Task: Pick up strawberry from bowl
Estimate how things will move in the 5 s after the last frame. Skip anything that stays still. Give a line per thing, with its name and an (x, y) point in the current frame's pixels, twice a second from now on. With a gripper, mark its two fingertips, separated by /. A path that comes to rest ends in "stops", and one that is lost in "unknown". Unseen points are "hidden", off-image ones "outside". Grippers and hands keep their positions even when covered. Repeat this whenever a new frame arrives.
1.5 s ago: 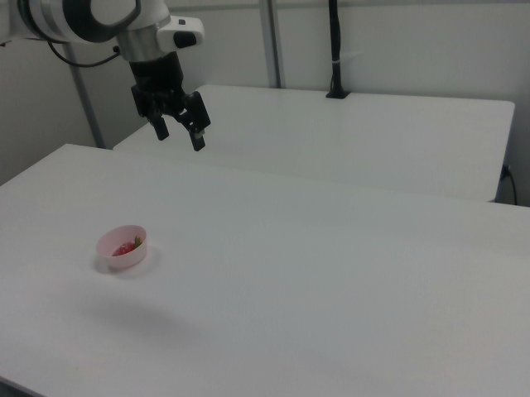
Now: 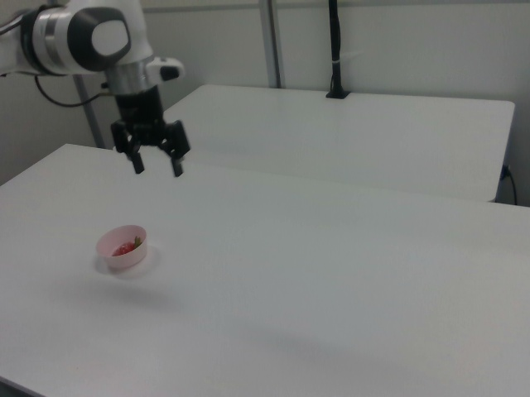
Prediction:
red strawberry: (125, 249) (125, 249) (125, 249) (125, 249) (125, 249) (124, 242) (128, 221) (181, 216) (204, 238) (228, 260) (233, 265)
gripper: (177, 173)/(142, 171) (133, 213)/(117, 200) (120, 233)/(118, 215) (117, 249)/(117, 233) (122, 254)/(122, 240) (124, 250)/(124, 241) (122, 222)/(120, 213) (199, 221)/(187, 215) (240, 265)/(223, 262) (245, 211)/(212, 208) (184, 158)/(155, 149)

